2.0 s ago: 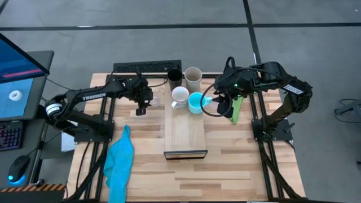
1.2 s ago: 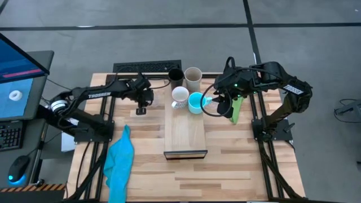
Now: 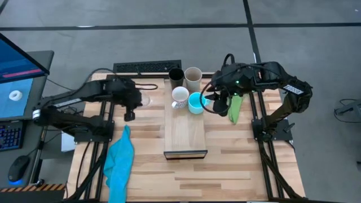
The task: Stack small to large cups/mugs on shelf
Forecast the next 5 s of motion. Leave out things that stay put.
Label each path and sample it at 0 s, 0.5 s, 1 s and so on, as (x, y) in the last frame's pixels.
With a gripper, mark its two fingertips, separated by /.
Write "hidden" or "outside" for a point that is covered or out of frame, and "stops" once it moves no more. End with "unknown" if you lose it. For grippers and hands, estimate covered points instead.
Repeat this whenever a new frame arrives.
clear glass mug: (143, 100) (151, 105) (157, 109) (163, 113) (166, 115) (166, 116) (165, 111) (167, 101) (170, 99) (181, 107) (242, 82)
robot's left gripper: (142, 105)/(142, 105) (143, 113)/(143, 113) (153, 121)/(153, 121) (157, 121)/(157, 121) (157, 121)/(157, 121) (158, 120)/(157, 121) (153, 112)/(151, 116) (141, 95)/(141, 102) (137, 92)/(138, 100) (138, 94)/(138, 101) (137, 90)/(138, 97)
robot's right gripper: (205, 98)/(207, 91) (179, 102)/(180, 92) (168, 107)/(166, 96) (168, 110)/(167, 100) (168, 108)/(167, 106) (168, 110)/(168, 109) (168, 106)/(167, 105) (173, 97)/(173, 95) (179, 97)/(179, 95) (194, 109)/(194, 107) (236, 92)/(237, 89)

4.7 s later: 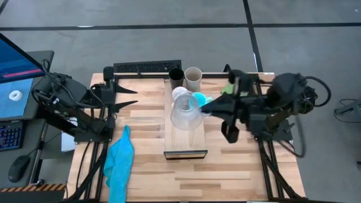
clear glass mug: (187, 112) (279, 61) (335, 37) (248, 67) (185, 70) (176, 85) (178, 104) (180, 124) (177, 124) (174, 122) (172, 122)
robot's left gripper: (138, 94)/(138, 101) (137, 89)/(138, 96) (136, 87)/(137, 94) (136, 86)/(137, 93) (132, 78)/(134, 84) (130, 79)/(132, 85) (125, 77)/(128, 84) (124, 76)/(127, 82) (124, 75)/(127, 81) stops
robot's right gripper: (203, 112)/(203, 110) (288, 53)/(288, 50) (356, 40)/(353, 38) (283, 62)/(282, 60) (196, 73)/(197, 71) (210, 83)/(211, 81) (204, 112)/(205, 111) (190, 123)/(190, 122) (183, 124)/(184, 122) (181, 121)/(182, 120) (181, 120)/(181, 119)

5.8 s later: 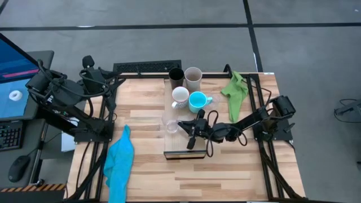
robot's left gripper: (123, 73)/(126, 79) (123, 73)/(126, 79) (123, 73)/(126, 79) (123, 73)/(126, 79) (138, 118)/(138, 121) (152, 135)/(152, 135) (153, 132)/(153, 132) (152, 131)/(152, 131) (153, 127)/(153, 127) stops
robot's right gripper: (178, 123)/(179, 122) (178, 124)/(179, 121) (178, 126)/(181, 119) (186, 125)/(189, 117) (211, 109)/(217, 103) (218, 102)/(222, 99) (211, 102)/(214, 99) (206, 100)/(209, 97) (207, 96)/(211, 92) (203, 97)/(206, 94) (205, 94)/(208, 91)

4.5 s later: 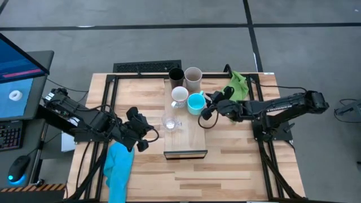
robot's right gripper: (203, 97)/(206, 94) (205, 94)/(208, 91) (202, 115)/(203, 112) (199, 111)/(201, 109) (195, 114)/(196, 112) (188, 94)/(188, 94) (187, 95)/(187, 94) (189, 95)/(189, 95) (188, 96)/(188, 96) stops

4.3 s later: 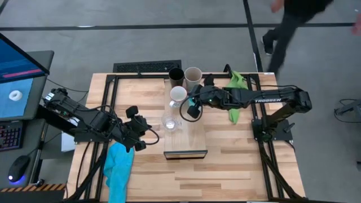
robot's left gripper: (152, 127)/(152, 127) (152, 127)/(152, 127) (152, 127)/(152, 127) (152, 127)/(152, 127) (152, 127)/(152, 127) (152, 126)/(152, 126) (152, 125)/(152, 125) (152, 125)/(152, 125) (155, 128)/(155, 128) (159, 130)/(159, 130) (165, 126)/(165, 126)
robot's right gripper: (187, 95)/(188, 94) (186, 95)/(186, 94) (186, 95)/(187, 94) (185, 95)/(185, 94) (189, 89)/(189, 89) (211, 100)/(211, 99) (206, 101)/(206, 100) (202, 101)/(203, 100) (203, 103)/(203, 103) stops

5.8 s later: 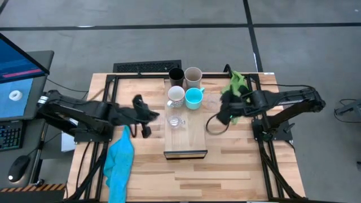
clear glass mug: (213, 102) (213, 102) (213, 102) (213, 102) (213, 101) (220, 99) (241, 92) (280, 108) (276, 125) (276, 97) (279, 58)
robot's left gripper: (160, 115)/(160, 115) (148, 103)/(148, 103) (148, 104)/(148, 104) (148, 104)/(148, 104) (148, 104)/(148, 104) (148, 104)/(148, 104) (147, 102)/(147, 102) (147, 102)/(147, 102) (147, 102)/(147, 102) (147, 101)/(147, 101) (146, 99)/(146, 99)
robot's right gripper: (222, 104)/(224, 101) (225, 94)/(231, 90) (216, 99)/(222, 95) (216, 100)/(219, 97) (218, 100)/(218, 99) (225, 96)/(225, 96) (241, 87)/(241, 87) (276, 97)/(276, 97) (273, 106)/(273, 106) (284, 113)/(284, 113) (324, 38)/(324, 38)

